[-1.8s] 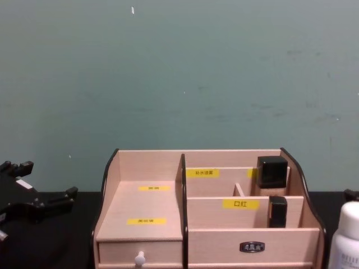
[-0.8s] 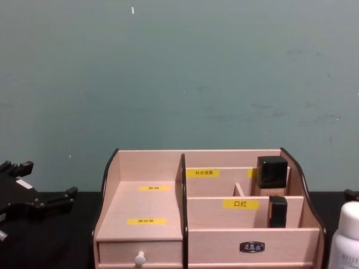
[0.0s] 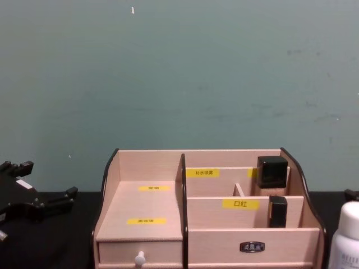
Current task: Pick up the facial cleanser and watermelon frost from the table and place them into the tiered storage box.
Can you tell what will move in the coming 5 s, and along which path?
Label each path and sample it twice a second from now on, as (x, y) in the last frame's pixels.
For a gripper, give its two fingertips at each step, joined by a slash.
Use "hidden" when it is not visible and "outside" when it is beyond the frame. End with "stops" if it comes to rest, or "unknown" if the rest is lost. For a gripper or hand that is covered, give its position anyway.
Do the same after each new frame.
robot's right gripper: (351, 195)/outside (358, 192)/outside outside outside outside outside (350, 268)/outside (330, 266)/outside (329, 266)/outside (335, 260)/outside (336, 259)/outside

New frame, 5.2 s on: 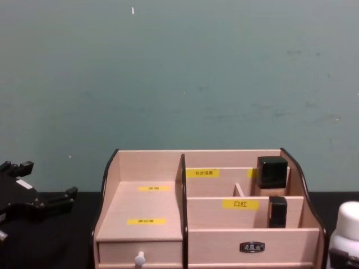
white spray bottle: (347, 263) (310, 220) (274, 177) (242, 141) (226, 137) (224, 134) (224, 140) (222, 153) (219, 165) (220, 171) (220, 176)
robot's right gripper: (336, 258)/outside (318, 218)/(340, 202) (266, 153)/(288, 140) (225, 128)/(248, 117) (211, 124)/(234, 114) (211, 123)/(233, 113) (212, 128)/(233, 118) (208, 142)/(229, 132) (207, 155)/(228, 145) (206, 160)/(227, 150) (201, 162)/(233, 147)

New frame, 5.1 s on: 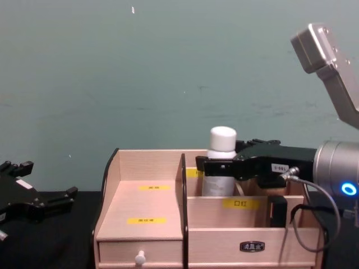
robot's right gripper: (200, 162)/(234, 146) (218, 136)/(254, 118) (263, 177)/(302, 150) outside/(346, 239) outside outside outside outside outside outside outside

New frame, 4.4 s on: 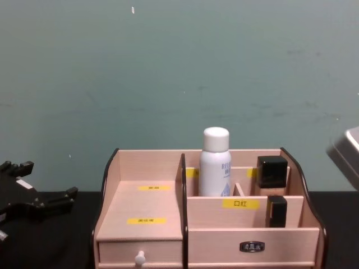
cream jar with blue lid: hidden hidden hidden hidden hidden hidden hidden hidden hidden (256, 267) (218, 250)
robot's right gripper: outside outside outside outside outside outside outside outside outside outside/(265, 254) (192, 245)/(224, 222)

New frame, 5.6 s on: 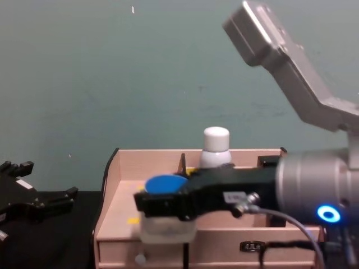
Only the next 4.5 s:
cream jar with blue lid: (167, 210) (153, 198) (152, 196) (151, 197) (150, 200) stops
robot's right gripper: (141, 200)/(174, 181) (128, 190)/(159, 172) (128, 187)/(158, 170) (129, 188)/(159, 171) (124, 189)/(165, 166) (147, 146)/(191, 121) (245, 126)/(295, 101) (344, 143)/outside (340, 174)/outside (336, 189)/outside

